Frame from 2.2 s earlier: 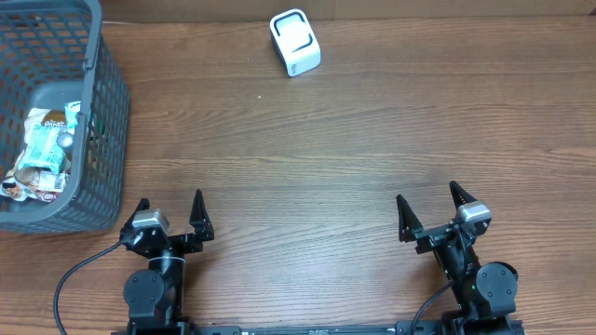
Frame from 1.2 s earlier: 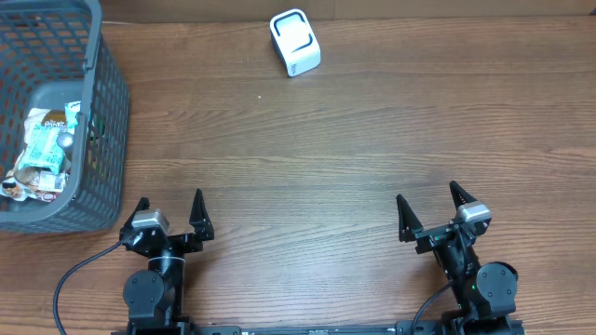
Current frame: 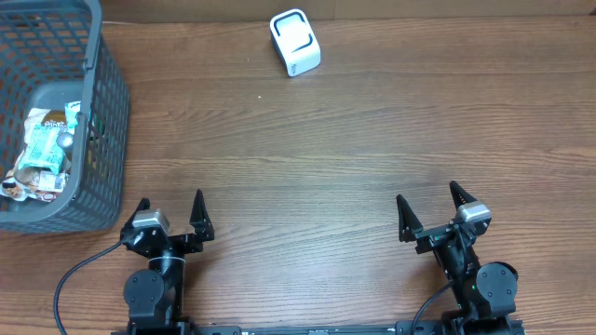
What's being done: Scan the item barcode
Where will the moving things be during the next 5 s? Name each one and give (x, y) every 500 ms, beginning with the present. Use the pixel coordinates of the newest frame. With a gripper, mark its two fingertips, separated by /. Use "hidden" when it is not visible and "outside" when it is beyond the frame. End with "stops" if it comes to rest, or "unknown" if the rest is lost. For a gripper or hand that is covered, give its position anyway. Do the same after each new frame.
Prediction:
robot's left gripper: (148, 200)/(195, 192) (147, 199)/(194, 191) (145, 197)/(193, 189) (171, 196)/(172, 196) (156, 199)/(189, 193) (149, 200)/(195, 192) (151, 200)/(194, 193) (130, 202)/(177, 195) (115, 168)/(160, 162) (103, 108)/(164, 103) (2, 82)/(64, 62)

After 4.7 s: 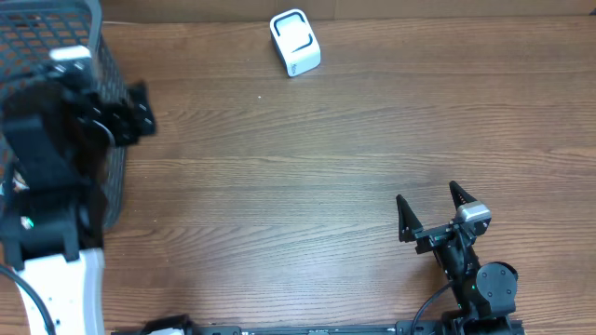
yellow bottle with silver cap: hidden hidden (76, 151) (76, 151) hidden hidden (42, 123) (48, 87) (144, 87) (241, 100) (312, 126)
robot's left gripper: (76, 97)/(138, 86) outside/(41, 81) (11, 151)/(57, 124) (44, 154)/(84, 133) (69, 157)/(98, 143) (75, 153)/(92, 144) (35, 125)/(50, 116) outside (110, 64)/(129, 60) (235, 85)/(251, 85) (311, 110)/(326, 111)

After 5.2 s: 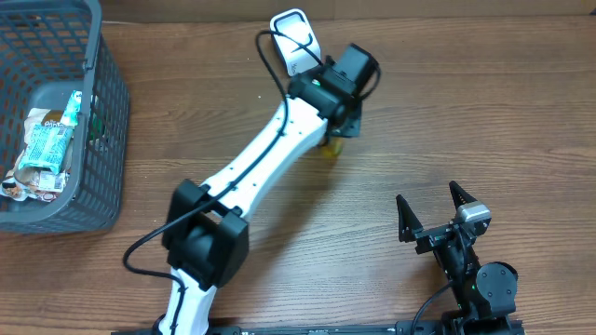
yellow bottle with silver cap: (333, 138) (350, 151) stops
robot's left gripper: (330, 121)/(344, 122) (344, 136)/(358, 136) (342, 139)/(362, 139) (334, 140)/(371, 141) (334, 135)/(372, 136) (323, 101)/(361, 104) (224, 81)/(224, 81) (181, 83)/(181, 83) (179, 83)/(180, 83) stops

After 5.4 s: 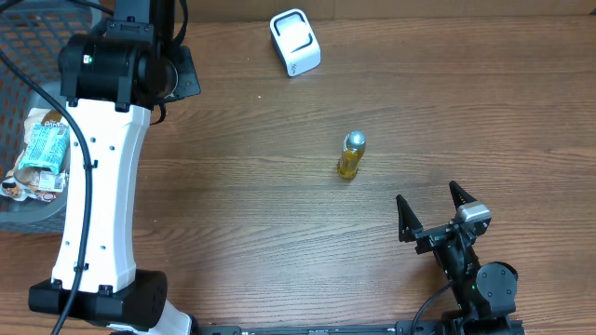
white jar with green lid: hidden hidden hidden hidden (94, 128) (94, 128) (94, 128) hidden hidden hidden (74, 119)
robot's left gripper: (167, 83)/(169, 83) (136, 83)/(138, 82) (113, 77)/(114, 77) (68, 69)/(69, 68) outside/(17, 72) (26, 115)/(73, 89) (55, 126)/(98, 107) (77, 133)/(107, 120) (79, 135)/(108, 122) (81, 135)/(107, 123) (73, 131)/(98, 119)

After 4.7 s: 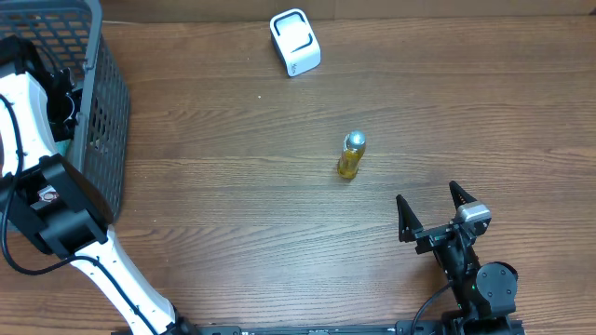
white jar with green lid: hidden (68, 110) (34, 63) (160, 83) (239, 105) (304, 134) (301, 138) (297, 143) (291, 149) (284, 157) (294, 163)
robot's left gripper: (82, 135)/(106, 124) (52, 111)/(78, 97) (1, 71)/(30, 50) (127, 81)/(160, 69) (223, 99)/(254, 94) (290, 123)/(318, 123) (294, 118)/(320, 116) (283, 130)/(310, 130) (275, 133)/(303, 133) (268, 143)/(298, 144) (281, 154)/(308, 150)

